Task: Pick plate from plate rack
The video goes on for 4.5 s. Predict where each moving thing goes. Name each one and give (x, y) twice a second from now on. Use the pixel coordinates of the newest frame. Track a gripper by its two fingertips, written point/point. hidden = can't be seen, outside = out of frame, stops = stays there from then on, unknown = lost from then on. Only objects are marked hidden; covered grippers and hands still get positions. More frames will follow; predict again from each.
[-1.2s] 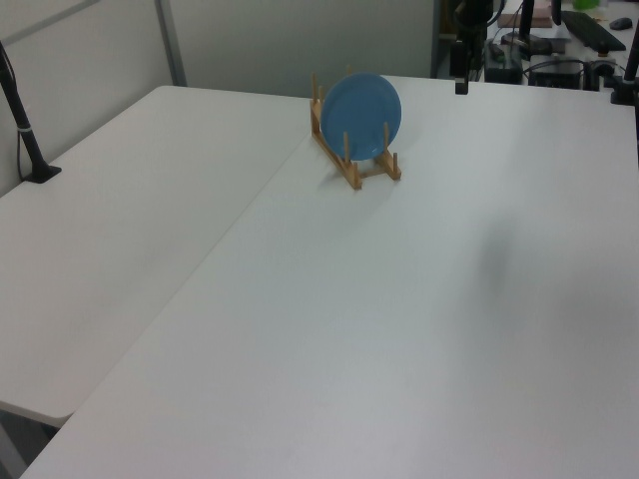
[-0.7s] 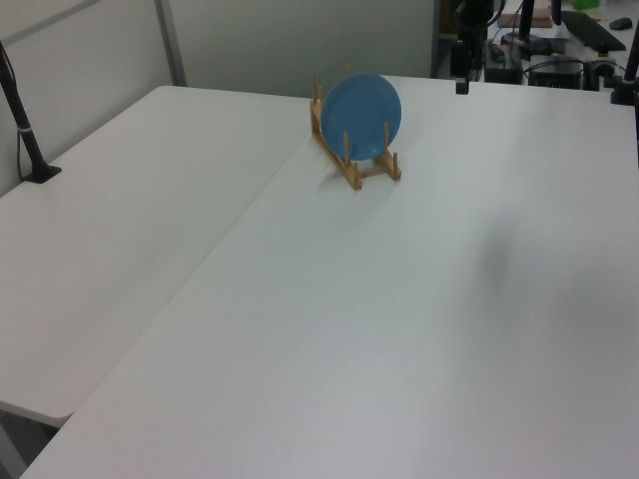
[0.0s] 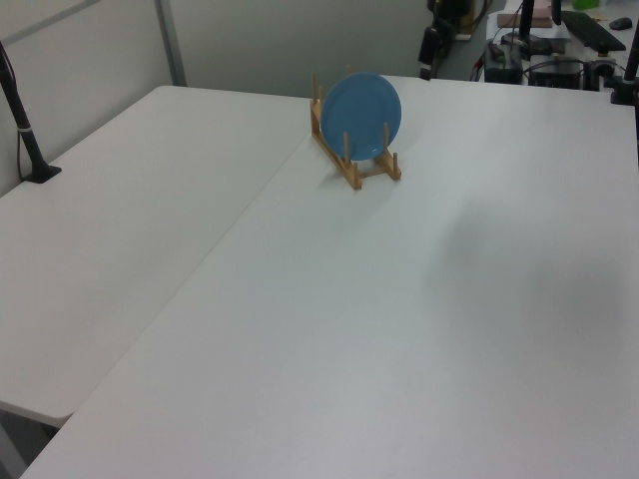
blue plate: (360, 117) (360, 117) (360, 117) (360, 117) (359, 113) (357, 83) (368, 102) (413, 169) (473, 240) (473, 241)
gripper: (440, 56)/(424, 77) (417, 48)/(400, 68) (400, 77)/(387, 92) (392, 80)/(384, 89) (389, 81)/(387, 84) (387, 63)/(386, 64) (394, 68)/(393, 69) (439, 147)/(439, 147) (456, 208)/(458, 210) (441, 155)/(443, 178)

